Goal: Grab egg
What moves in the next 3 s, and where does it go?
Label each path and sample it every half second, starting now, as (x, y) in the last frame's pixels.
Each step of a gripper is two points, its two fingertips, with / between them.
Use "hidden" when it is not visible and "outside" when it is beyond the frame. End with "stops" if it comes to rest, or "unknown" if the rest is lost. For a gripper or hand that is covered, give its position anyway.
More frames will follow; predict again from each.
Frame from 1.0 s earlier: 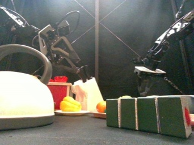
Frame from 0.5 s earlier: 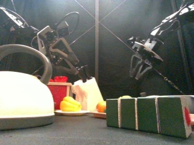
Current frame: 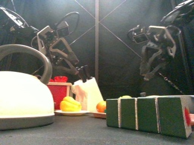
egg: (153, 103) (153, 103) hidden hidden hidden (146, 103) (145, 101)
right gripper: (142, 75)/(146, 80) (167, 86)/(166, 88) (163, 90)/(163, 94) (159, 94)/(159, 99) (156, 99)/(156, 104) (152, 105)/(154, 110) (150, 107)/(152, 112)

